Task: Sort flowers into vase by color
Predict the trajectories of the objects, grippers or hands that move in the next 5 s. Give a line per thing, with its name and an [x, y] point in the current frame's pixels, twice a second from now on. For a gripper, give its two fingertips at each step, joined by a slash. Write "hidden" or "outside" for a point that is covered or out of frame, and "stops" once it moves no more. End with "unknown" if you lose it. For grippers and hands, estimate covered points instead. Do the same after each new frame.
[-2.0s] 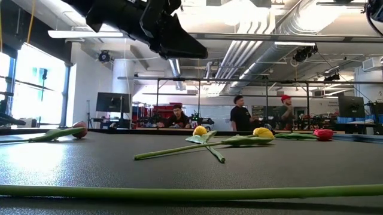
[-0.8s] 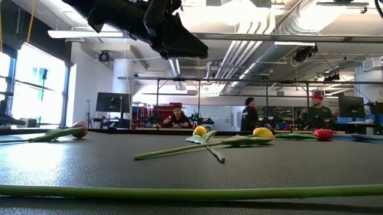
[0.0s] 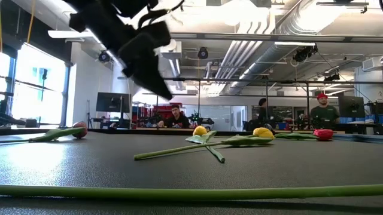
pink tulip: [50, 135] [50, 135] [50, 135] [51, 135] [56, 136] [57, 135] [78, 114] [116, 74] [155, 35] [185, 11] [193, 22]
left gripper: [169, 100]/[172, 96] [119, 105]/[120, 100] [94, 119]/[96, 115] [76, 132]/[77, 128] [84, 134]/[77, 132] [81, 133]/[78, 131] [108, 106]/[105, 103] [148, 45]/[146, 41] [165, 4]/[161, 1] outside outside

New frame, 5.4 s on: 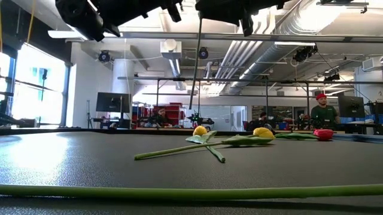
pink tulip: [199, 32] [224, 23] hidden hidden hidden hidden hidden hidden hidden hidden hidden
left gripper: [202, 0]/[198, 0] [203, 0]/[200, 0] [195, 21]/[193, 9] [195, 21]/[193, 10] [196, 25]/[195, 15] [198, 35]/[198, 25] [199, 40]/[199, 29] [200, 35]/[201, 25] [201, 28]/[203, 17] [203, 24]/[203, 12] [202, 26]/[203, 15]
right gripper: [196, 7]/[199, 15] [219, 2]/[222, 8] outside outside outside outside outside outside outside outside outside

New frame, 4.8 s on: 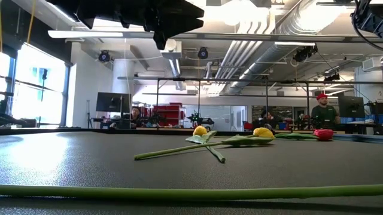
left gripper: [203, 24]/[203, 12] [201, 30]/[202, 20] [200, 58]/[202, 51] [231, 85]/[236, 80] [248, 105]/[257, 102] [244, 109]/[252, 107] [224, 100]/[230, 97] [193, 87]/[198, 84] [172, 85]/[176, 83] [160, 92]/[163, 90] [150, 98]/[153, 95]
right gripper: outside outside outside outside outside outside [270, 27]/[276, 32] [264, 49]/[269, 51] [263, 80]/[268, 80] [267, 107]/[271, 106] [271, 130]/[275, 129]

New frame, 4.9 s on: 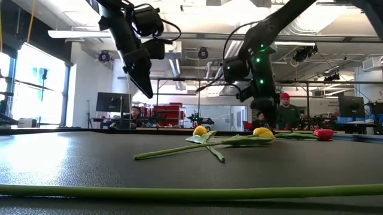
red tulip: [297, 136] [297, 136] [297, 136] [305, 127] [263, 93] [245, 77] [232, 64] [226, 50] [216, 39] [197, 32] [175, 26]
left gripper: [150, 98]/[153, 95] [153, 96]/[156, 94] [154, 96]/[157, 93] [159, 100]/[162, 97] [183, 81]/[187, 78] [190, 72]/[194, 65] [193, 68]/[196, 62] [193, 70]/[195, 65] [195, 66]/[197, 62] [187, 59]/[188, 55] [171, 49]/[171, 45]
right gripper: [271, 128]/[275, 127] [272, 135]/[277, 134] [274, 139]/[277, 138] [278, 127]/[282, 126] [238, 90]/[247, 87] [217, 73]/[226, 72] [203, 62]/[211, 63] [210, 46]/[220, 46] [233, 21]/[240, 27] [233, 22]/[237, 31] [216, 37]/[220, 46]

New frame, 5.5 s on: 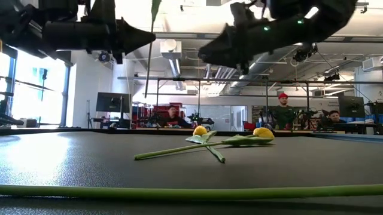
red tulip: [153, 20] [161, 33] [167, 39] [169, 38] [169, 36] [170, 33] [174, 33] [178, 33] [178, 35] stops
left gripper: [155, 39]/[155, 36] [164, 47]/[163, 42] [170, 51]/[169, 47] [171, 50]/[170, 46] [171, 46]/[170, 42] [172, 44]/[171, 40] [174, 45]/[173, 40] [177, 46]/[176, 41] [178, 43]/[177, 36] [181, 32]/[179, 24] [183, 22]/[182, 15]
right gripper: [199, 52]/[203, 60] [153, 32]/[160, 41] [146, 29]/[154, 38] [158, 24]/[166, 32] [165, 23]/[174, 31] [170, 25]/[178, 33] [171, 31]/[177, 37] [171, 38]/[177, 41] [172, 38]/[176, 43] stops

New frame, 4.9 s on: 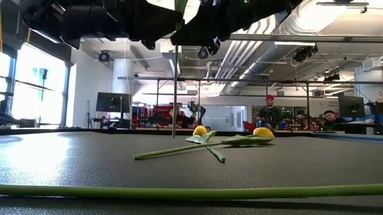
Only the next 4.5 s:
right gripper: [171, 38]/[174, 44] [175, 45]/[179, 54] [180, 57]/[186, 66] [182, 63]/[189, 72] [184, 67]/[192, 76] [180, 68]/[191, 80] [186, 89]/[199, 99] [191, 112]/[204, 117] [177, 104]/[186, 112] [165, 98]/[172, 107]

